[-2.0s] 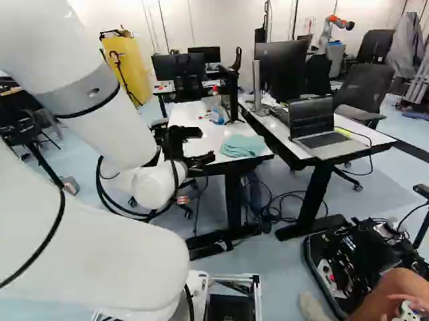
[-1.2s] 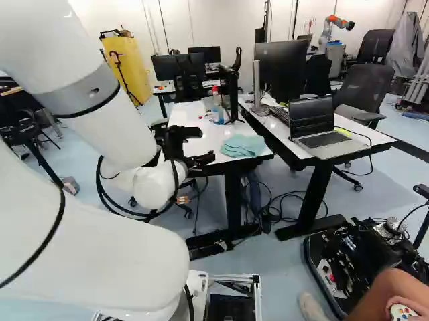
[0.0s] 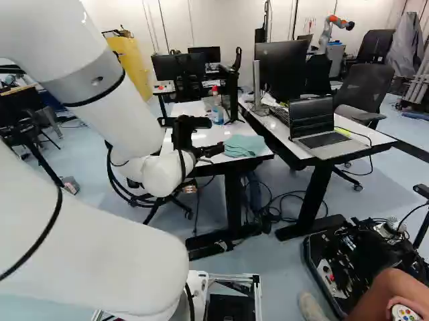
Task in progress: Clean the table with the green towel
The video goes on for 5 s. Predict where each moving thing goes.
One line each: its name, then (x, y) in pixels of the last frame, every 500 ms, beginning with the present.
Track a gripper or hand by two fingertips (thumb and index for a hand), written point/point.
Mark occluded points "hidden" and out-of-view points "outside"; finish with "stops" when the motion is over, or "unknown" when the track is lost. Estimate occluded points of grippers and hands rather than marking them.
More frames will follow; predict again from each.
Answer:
robot's right gripper: (193, 144)/(223, 145) (202, 137)/(232, 139) (213, 130)/(243, 133) (222, 130)/(251, 133) (223, 129)/(251, 132) (226, 129)/(253, 132) (231, 129)/(257, 133) (235, 131)/(261, 134) (237, 132)/(262, 136) (237, 135)/(261, 138) (236, 137)/(260, 141)

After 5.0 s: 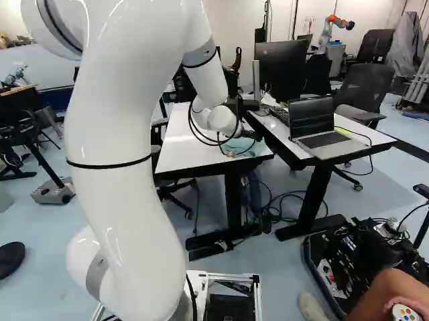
green towel: (243, 146) (243, 146) (243, 146) (243, 146) (243, 146) (241, 145) (241, 144) (240, 141) (238, 135) (231, 132) (222, 132)
human hand on the right: (416, 320)/(385, 310) (416, 320)/(385, 310) (416, 320)/(385, 310) (416, 319)/(385, 309) (409, 315)/(385, 309) (410, 316)/(385, 309) (416, 319)/(386, 308) stops
robot's right gripper: (236, 137)/(260, 141) (234, 139)/(259, 141) (234, 141)/(259, 143) (236, 143)/(261, 145) (236, 143)/(261, 145) (244, 145)/(253, 145) (246, 145)/(250, 145) (245, 139)/(250, 139) (240, 132)/(245, 132) (233, 129)/(236, 129) (224, 127)/(228, 127)

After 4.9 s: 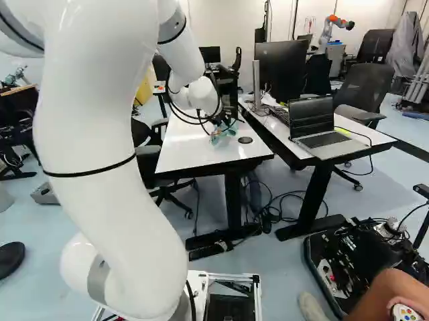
green towel: (223, 132) (216, 134) (207, 135) (200, 135) (194, 134) (191, 135) (191, 136) (191, 136) (191, 136) (191, 138) (190, 140)
robot's right gripper: (226, 127)/(230, 127) (218, 129)/(222, 129) (209, 131)/(213, 131) (201, 130)/(205, 130) (196, 129)/(199, 129) (193, 131)/(197, 131) (193, 130)/(197, 130) (194, 132)/(197, 131) (194, 132)/(198, 132) (194, 135)/(198, 135) (194, 138)/(198, 137)

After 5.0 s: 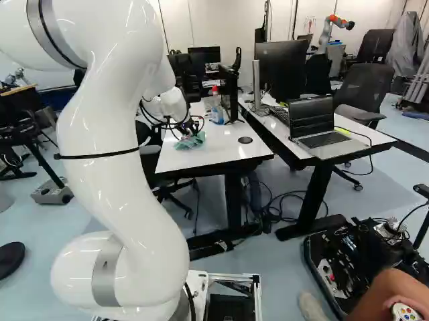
green towel: (190, 140) (190, 141) (190, 141) (190, 141) (190, 141) (187, 141) (181, 141) (173, 142) (168, 146) (170, 149) (177, 150)
robot's right gripper: (194, 138)/(198, 137) (194, 140)/(198, 139) (194, 141)/(198, 141) (194, 142)/(198, 141) (194, 141)/(198, 141) (192, 141)/(196, 140) (185, 139)/(189, 138) (177, 140)/(180, 140) (172, 145)/(176, 144) (175, 149)/(179, 148) (183, 150)/(187, 149)

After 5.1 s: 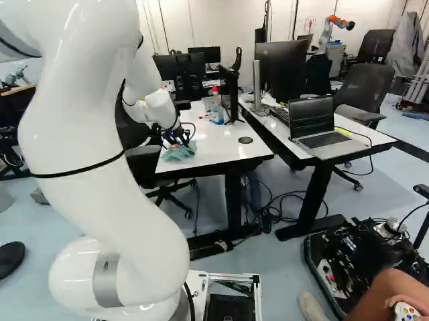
green towel: (179, 150) (188, 148) (187, 144) (187, 140) (180, 142) (173, 143) (173, 147) (179, 148) (185, 147) (185, 147) (179, 150)
robot's right gripper: (185, 150)/(189, 149) (193, 146)/(197, 146) (194, 142)/(198, 142) (190, 139)/(193, 138) (181, 139)/(185, 138) (175, 142)/(179, 141) (176, 146)/(180, 145) (184, 147)/(188, 147) (191, 145)/(195, 145) (191, 144)/(195, 143) (183, 145)/(187, 145)

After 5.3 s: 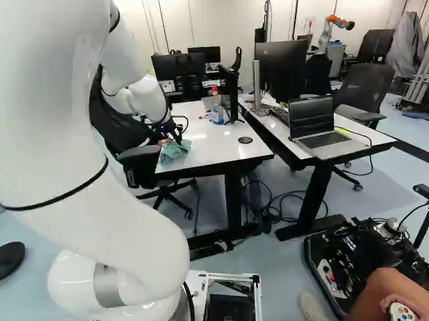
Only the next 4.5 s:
green towel: (175, 151) (172, 155) (176, 154) (187, 151) (198, 148) (209, 145) (219, 143) (229, 141) (237, 140) (244, 139)
white game controller: (401, 318) (388, 308) (383, 304) (382, 305) (382, 306) (382, 304) (387, 300) (388, 301) (384, 306) (380, 314)
human hand on the right: (416, 319)/(382, 308) (399, 308)/(371, 292) (393, 301)/(369, 287) (392, 302)/(369, 288) (391, 303)/(368, 289) (391, 300)/(370, 287) (396, 294)/(374, 284) (396, 292)/(373, 285) (390, 295)/(367, 292) (382, 302)/(360, 300)
human hand on the left: outside (395, 320)/(366, 310) (396, 312)/(362, 306) (396, 315)/(361, 308) (395, 316)/(360, 310) (395, 310)/(361, 308) (400, 305)/(365, 302) (401, 304)/(366, 301) outside outside
robot's right gripper: (178, 147)/(182, 147) (176, 151)/(180, 150) (179, 150)/(183, 150) (190, 147)/(195, 147) (201, 144)/(206, 144) (212, 141)/(216, 141) (222, 139)/(226, 139) (232, 138)/(237, 138) (242, 136)/(247, 137) (246, 136)/(250, 137)

